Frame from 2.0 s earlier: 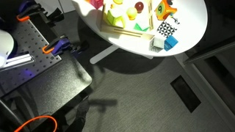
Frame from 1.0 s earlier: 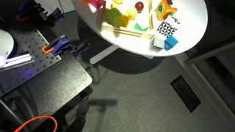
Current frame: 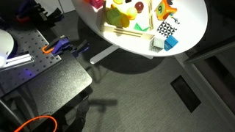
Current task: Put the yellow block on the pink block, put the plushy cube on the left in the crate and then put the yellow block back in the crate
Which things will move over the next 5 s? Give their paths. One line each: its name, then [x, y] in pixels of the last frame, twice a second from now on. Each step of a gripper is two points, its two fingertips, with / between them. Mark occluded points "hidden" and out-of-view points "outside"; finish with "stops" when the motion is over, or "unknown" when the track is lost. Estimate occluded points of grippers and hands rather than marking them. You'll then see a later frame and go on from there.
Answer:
yellow block: [115, 17] [115, 17] [115, 17] [115, 17] [115, 17] [115, 17] [116, 15] [118, 6] [116, 0] hidden hidden
robot gripper: outside outside [113, 0]/[122, 11] [112, 5]/[122, 15] [112, 6]/[121, 18] [113, 9]/[120, 19] [114, 9]/[120, 17] [116, 1]/[122, 7] outside outside outside

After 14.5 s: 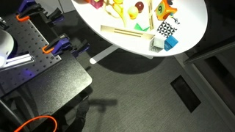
black and white checkered plush cube: hidden hidden hidden hidden [116, 1] [116, 3] [117, 14] stops

